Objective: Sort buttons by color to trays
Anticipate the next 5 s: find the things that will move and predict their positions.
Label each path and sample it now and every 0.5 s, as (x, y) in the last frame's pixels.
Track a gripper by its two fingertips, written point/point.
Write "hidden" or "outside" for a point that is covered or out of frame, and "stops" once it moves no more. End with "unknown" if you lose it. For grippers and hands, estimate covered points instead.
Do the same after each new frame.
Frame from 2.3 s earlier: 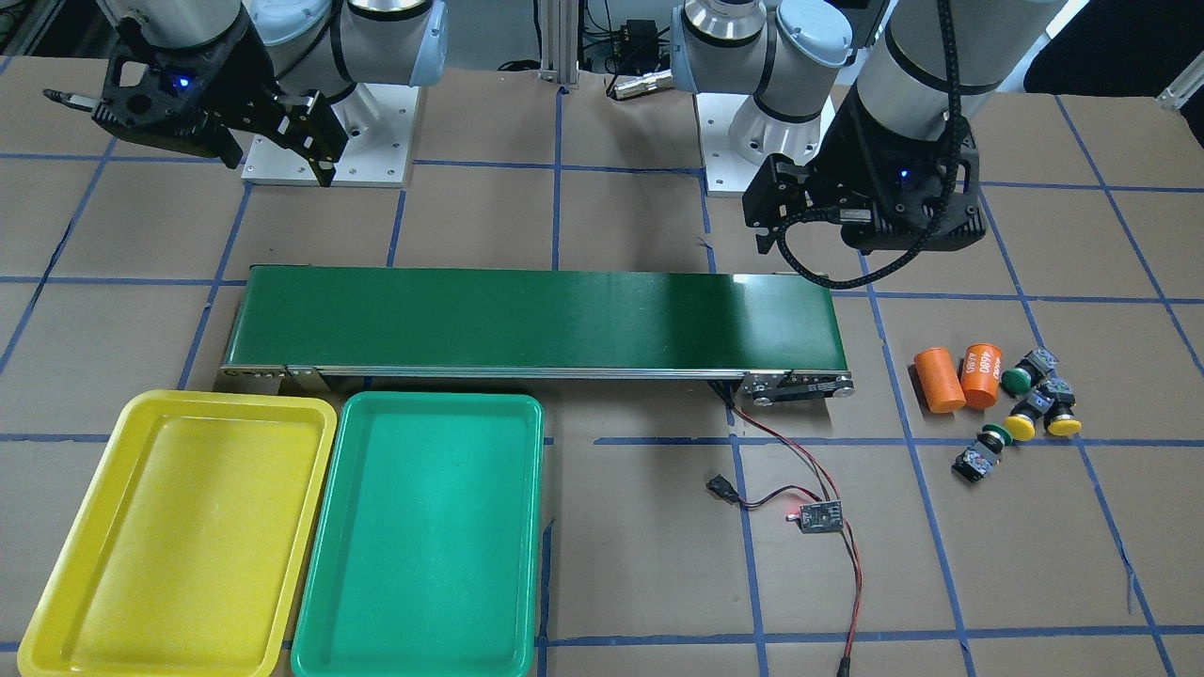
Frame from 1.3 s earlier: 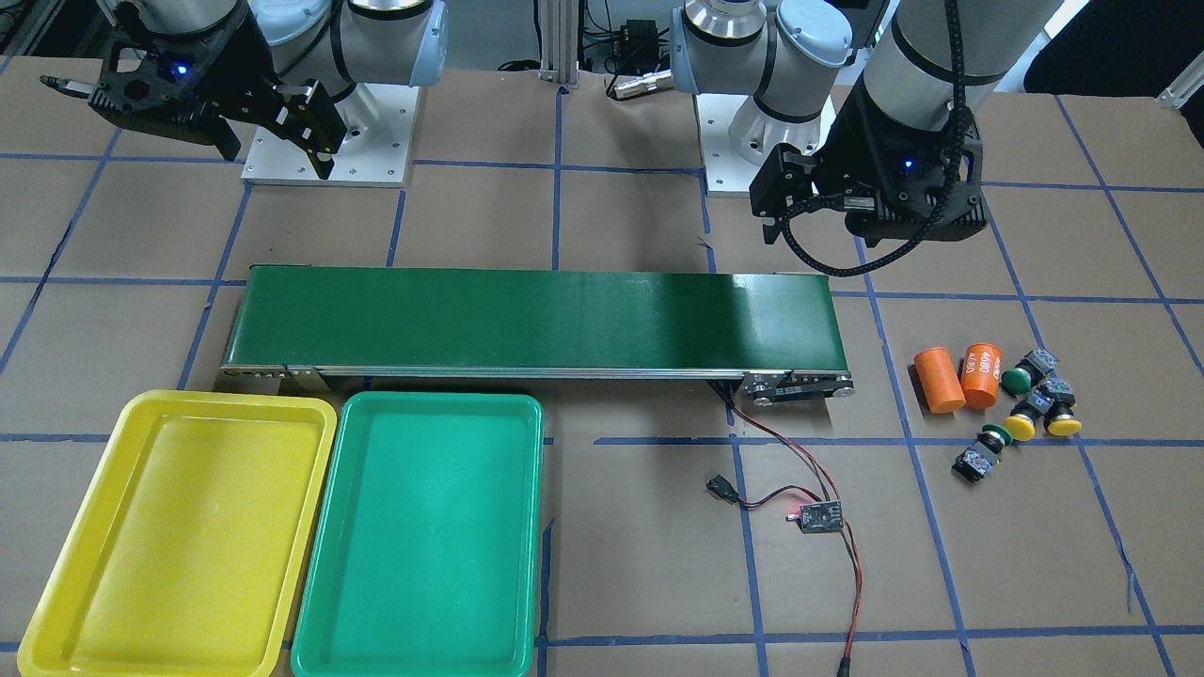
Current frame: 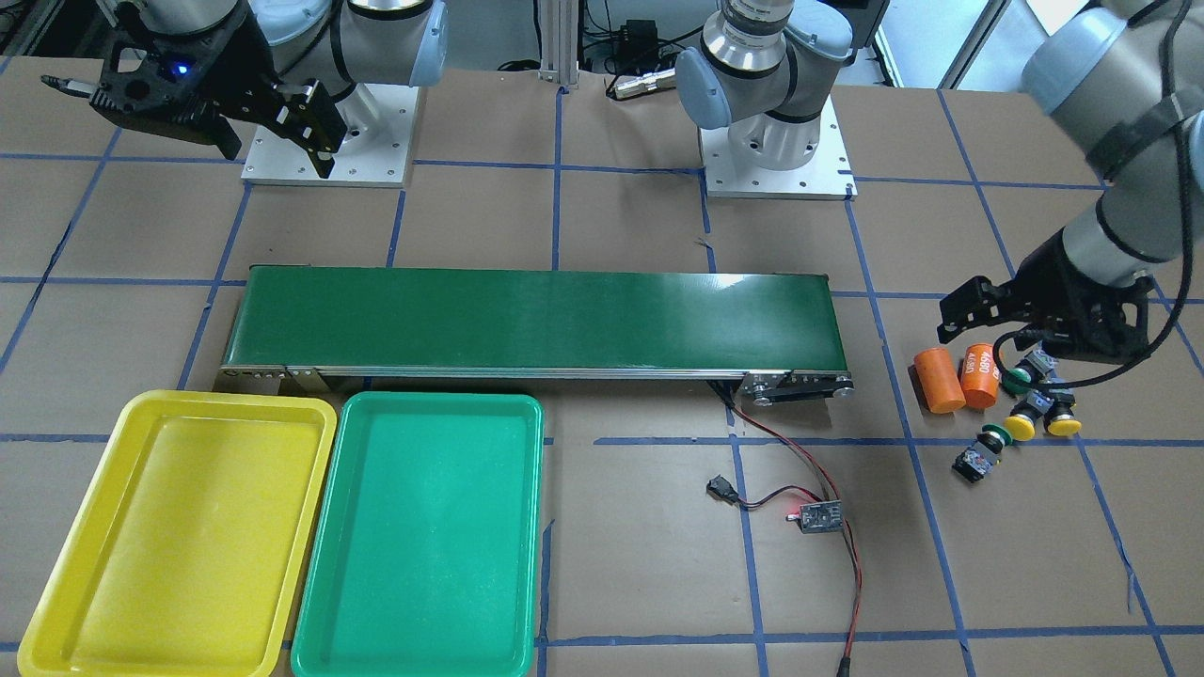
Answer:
plain orange cylinder: (937, 380) (937, 380) (935, 383) (915, 378) (874, 363) (834, 347) (795, 335) (755, 323) (716, 311) (697, 309) (683, 310)
robot's left gripper: (1009, 346)/(940, 339) (978, 373)/(918, 367) (956, 376)/(905, 371) (939, 375)/(910, 372) (919, 366)/(887, 363) (854, 348)/(821, 331) (801, 334)/(784, 304) (753, 322)/(745, 290) (732, 314)/(725, 277) (743, 326)/(728, 268) (838, 352)/(794, 301)

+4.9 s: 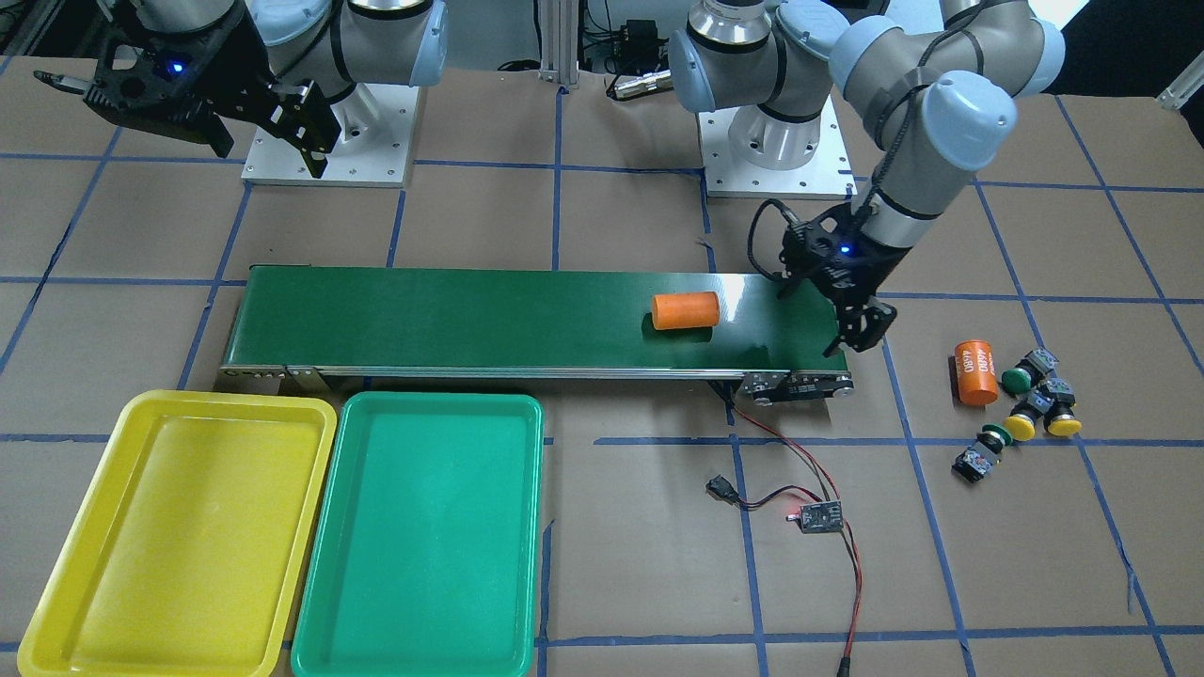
plain orange cylinder: (685, 310) (671, 310) (657, 310) (642, 310) (628, 310) (614, 310) (600, 310) (586, 310) (571, 310) (557, 310) (544, 309)
orange cylinder with white lettering: (975, 372) (975, 372) (975, 372) (973, 373) (972, 374) (974, 374) (917, 354) (831, 326) (760, 310) (717, 307) (705, 307)
robot's left gripper: (819, 351)/(779, 298) (947, 354)/(887, 317) (1000, 372)/(939, 343) (990, 375)/(934, 349) (993, 387)/(937, 362) (979, 385)/(949, 370) (945, 377)/(915, 354) (832, 346)/(816, 315) (739, 320)/(733, 290) (744, 328)/(725, 272) (818, 349)/(771, 299)

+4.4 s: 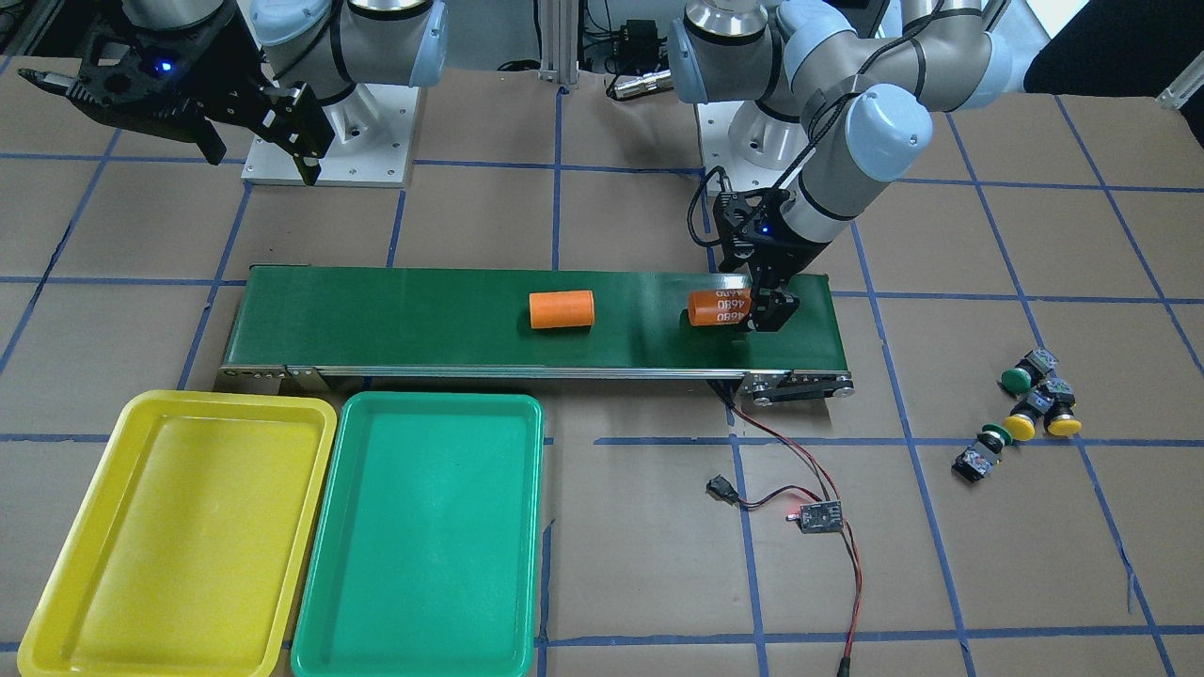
plain orange cylinder: (561, 310) (547, 310) (534, 309) (521, 308) (509, 308) (497, 308) (483, 308) (468, 308) (453, 308) (439, 308) (425, 307)
orange cylinder with white lettering: (720, 307) (708, 307) (695, 307) (683, 307) (672, 307) (660, 307) (647, 307) (633, 307) (618, 307) (605, 307) (592, 307)
green push button: (980, 453) (980, 453) (980, 453) (980, 453) (980, 453) (980, 453) (980, 455) (980, 460) (980, 464) (944, 441) (879, 394)
robot's left gripper: (738, 325)/(725, 276) (790, 341)/(750, 289) (879, 369)/(822, 324) (943, 398)/(881, 360) (983, 414)/(919, 382) (1010, 434)/(947, 404) (1014, 452)/(954, 422) (1014, 462)/(958, 433) (997, 459)/(966, 443) (979, 447)/(957, 433) (916, 402)/(898, 382)
robot's right gripper: (310, 178)/(223, 159) (311, 178)/(224, 159) (311, 177)/(224, 158) (312, 180)/(226, 158) (313, 184)/(232, 158) (309, 194)/(240, 155) (321, 199)/(264, 153) (334, 205)/(289, 154) (341, 210)/(307, 152) stops

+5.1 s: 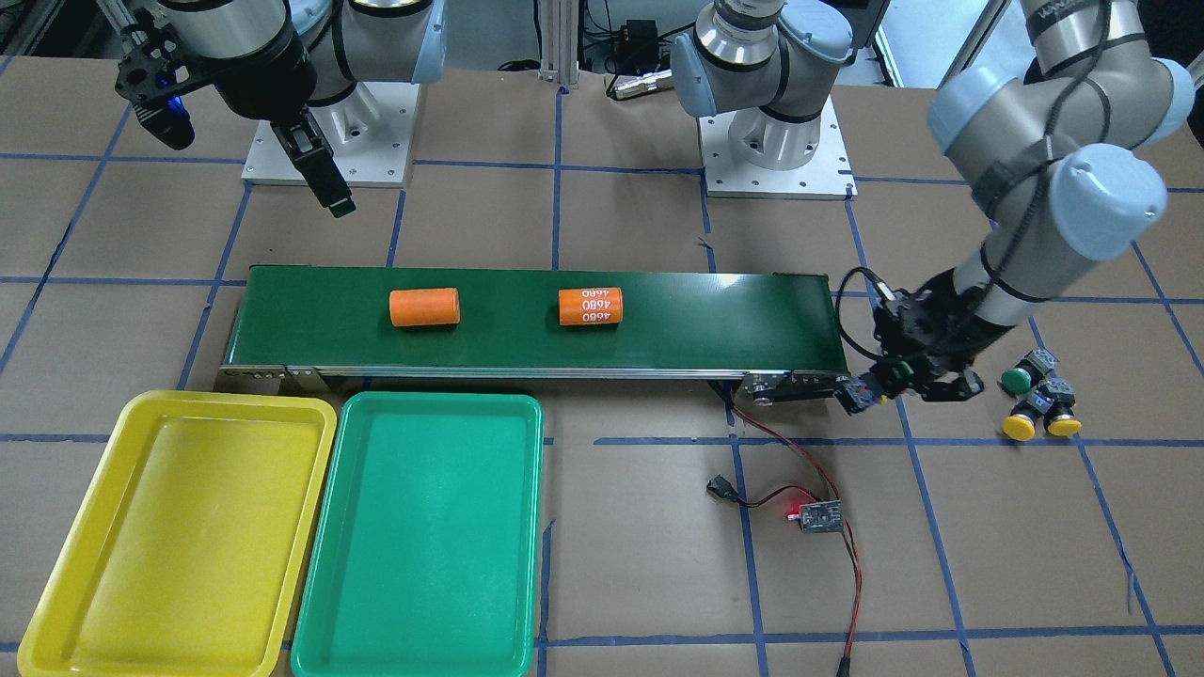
plain orange cylinder: (423, 307) (409, 307) (395, 307) (381, 306) (368, 305) (354, 305) (337, 305) (323, 305) (308, 305) (293, 304) (278, 304)
orange cylinder with white lettering: (591, 307) (576, 307) (561, 307) (547, 307) (535, 307) (521, 306) (505, 305) (491, 305) (477, 305) (463, 305) (449, 305)
green push button: (869, 387) (795, 354) (721, 321) (675, 303) (661, 303) (648, 303) (635, 303) (621, 302) (606, 301) (593, 301) (581, 301)
yellow push button: (1027, 414) (1027, 414) (1027, 414) (1027, 414) (1027, 414) (1027, 414) (1027, 414) (1024, 412) (1021, 411) (968, 391) (872, 355)
robot's left gripper: (896, 394)/(879, 373) (762, 335)/(756, 313) (712, 304)/(709, 281) (741, 328)/(723, 270) (893, 372)/(847, 321) (1002, 394)/(945, 351) (1050, 428)/(991, 388) (1053, 435)/(998, 399) (1027, 421)/(1006, 406) (997, 415)/(979, 399) (891, 384)/(878, 363)
robot's right gripper: (344, 210)/(312, 151) (341, 211)/(310, 152) (340, 211)/(309, 152) (339, 214)/(309, 156) (339, 216)/(308, 158) (336, 219)/(306, 162) (335, 218)/(305, 161) (336, 217)/(306, 160) (337, 219)/(306, 162) (333, 222)/(302, 166) (317, 230)/(290, 173)

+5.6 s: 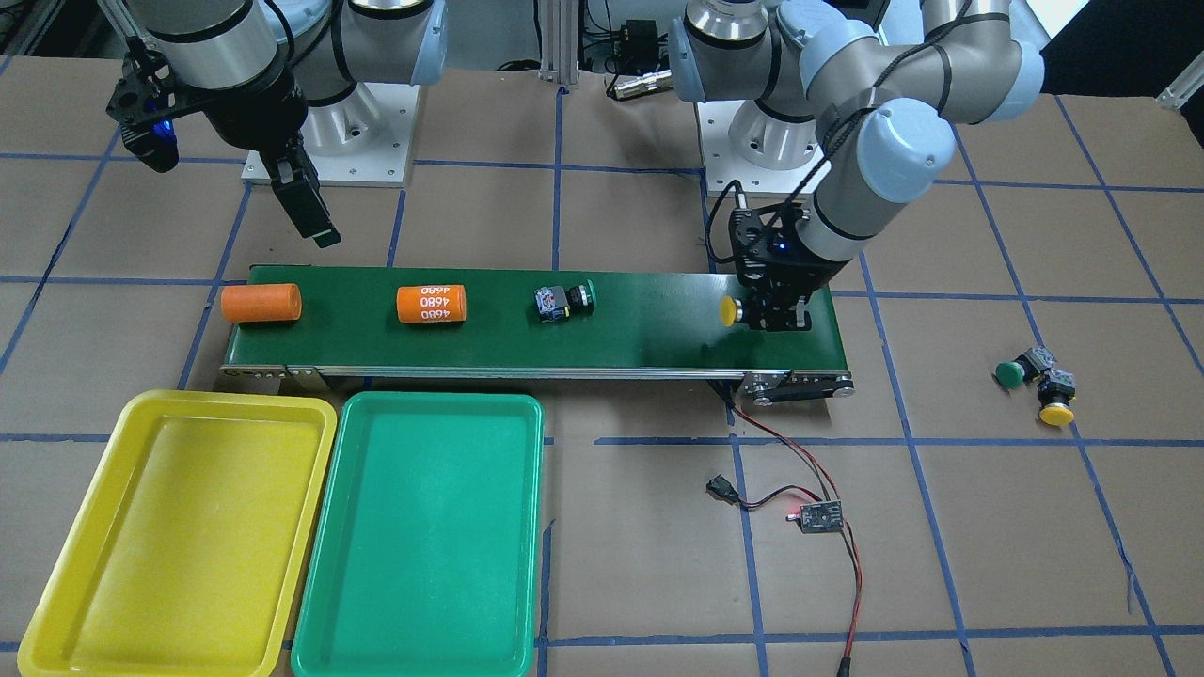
plain orange cylinder: (260, 303) (243, 303) (210, 316) (175, 331) (152, 337) (149, 325) stops
orange cylinder with white lettering: (431, 305) (414, 303) (402, 303) (390, 303) (378, 303) (366, 303) (350, 302) (332, 301) (317, 301) (303, 301) (291, 301)
green push button: (564, 301) (549, 301) (537, 300) (525, 300) (513, 299) (501, 299) (486, 299) (469, 299) (456, 299) (442, 299) (436, 305)
yellow push button: (751, 310) (721, 307) (706, 307) (695, 308) (682, 308) (670, 308) (656, 308) (640, 307) (627, 307) (614, 307) (601, 307)
green push button: (1023, 367) (1023, 367) (1023, 367) (1023, 367) (1023, 367) (1023, 367) (1010, 367) (989, 367) (888, 338) (784, 307) (757, 311)
robot's left gripper: (750, 322)/(746, 301) (738, 325)/(729, 277) (862, 361)/(823, 308) (993, 367)/(936, 326) (1034, 375)/(979, 335) (1033, 381)/(985, 343) (1011, 379)/(986, 358) (990, 383)/(970, 363) (914, 375)/(901, 349) (785, 333)/(782, 307) (750, 334)/(745, 299)
robot's right gripper: (330, 242)/(310, 181) (336, 247)/(319, 186) (352, 260)/(341, 199) (365, 271)/(356, 211) (373, 279)/(362, 219) (374, 280)/(364, 219) (383, 279)/(375, 218) (393, 295)/(385, 236) (411, 309)/(401, 256) (411, 318)/(401, 265) (401, 341)/(392, 288)

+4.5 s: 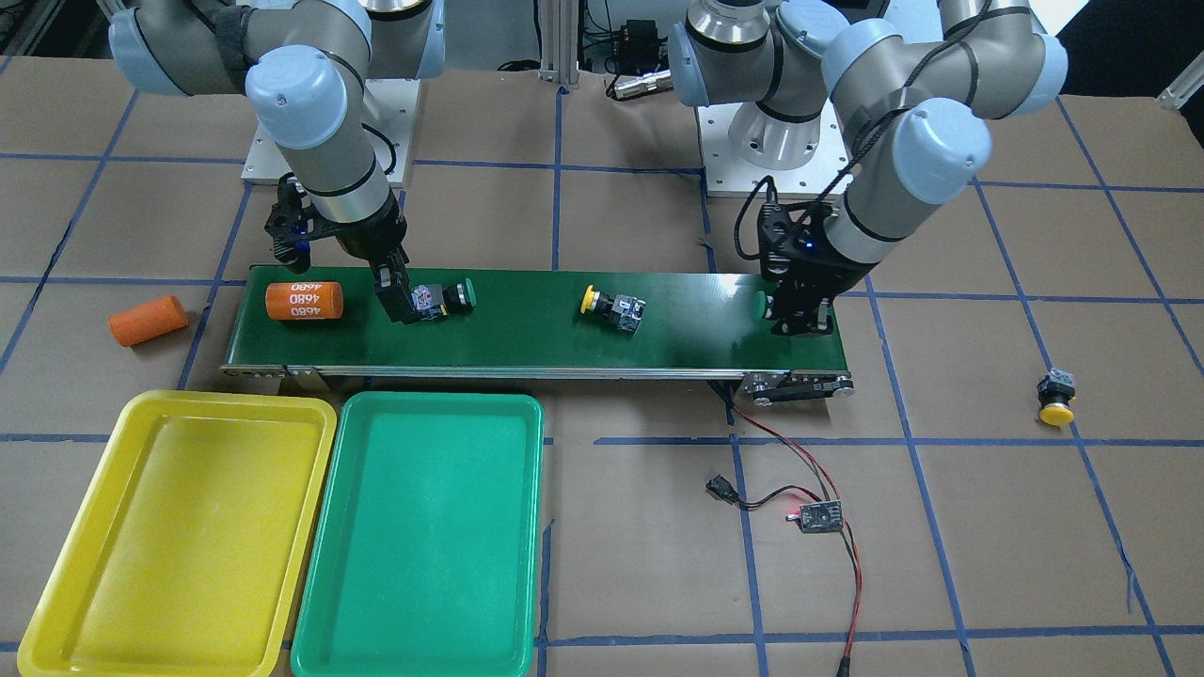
plain orange cylinder: (149, 322) (149, 322) (149, 322) (149, 322) (148, 321) (142, 312) (136, 303) (130, 294) stops
orange cylinder with white lettering: (303, 301) (290, 301) (278, 301) (264, 300) (249, 300) (219, 325) (190, 350) (161, 375) stops
green push button: (442, 299) (435, 305) (429, 311) (427, 315) (427, 324) (422, 392) (417, 461) (412, 529) (412, 539) stops
yellow push button: (613, 307) (601, 307) (588, 308) (575, 308) (562, 307) (550, 307) (538, 307) (525, 307) (510, 307) (495, 306) (482, 306)
green push button: (783, 307) (757, 312) (731, 317) (715, 317) (703, 316) (691, 316) (679, 316) (666, 316) (652, 316) (638, 316) (626, 316)
yellow push button: (1055, 397) (1055, 397) (1055, 397) (1055, 397) (1055, 397) (1056, 396) (1057, 396) (1057, 395) (948, 365) (853, 339) (814, 326)
robot's left gripper: (784, 333)/(780, 307) (751, 335)/(745, 299) (857, 369)/(826, 312) (996, 391)/(943, 341) (1076, 404)/(1016, 366) (1088, 402)/(1029, 373) (1069, 404)/(1029, 383) (1062, 399)/(1036, 383) (993, 388)/(971, 364) (838, 340)/(830, 313) (780, 306)/(777, 277)
robot's right gripper: (410, 318)/(400, 265) (401, 341)/(392, 288) (401, 349)/(393, 298) (400, 340)/(397, 317) (395, 342)/(392, 318) (361, 415)/(360, 388) (355, 495)/(355, 465) (361, 525)/(360, 467) (357, 460)/(354, 392) (367, 336)/(364, 271) (392, 309)/(388, 246)

